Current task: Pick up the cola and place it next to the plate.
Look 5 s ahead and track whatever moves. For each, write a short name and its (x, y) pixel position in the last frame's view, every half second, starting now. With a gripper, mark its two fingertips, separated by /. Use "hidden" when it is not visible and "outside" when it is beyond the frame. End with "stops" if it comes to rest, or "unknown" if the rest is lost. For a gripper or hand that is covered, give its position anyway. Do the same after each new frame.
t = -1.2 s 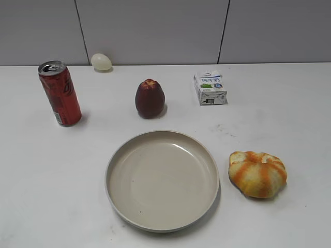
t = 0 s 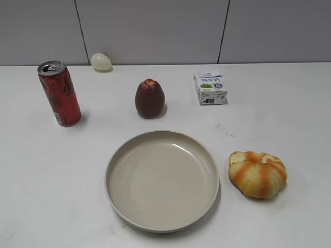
red cola can: (60, 94) (60, 94) (60, 94) (60, 94) (60, 94) (60, 94) (52, 92) (40, 91) (58, 130) (74, 163) (75, 161)
robot's left gripper: outside outside outside (42, 36)/(70, 46) (46, 49)/(73, 59) (52, 58)/(79, 66) (57, 65)/(77, 72) (38, 57)/(62, 63) (55, 95)/(80, 106) (68, 126)/(92, 138) (68, 121)/(98, 136)

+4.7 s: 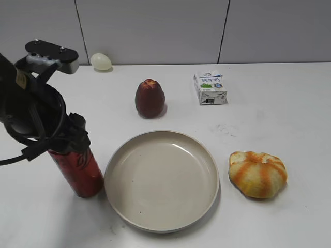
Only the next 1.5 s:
robot's left gripper: (70, 127)/(94, 139) (59, 92)/(91, 105) outside outside

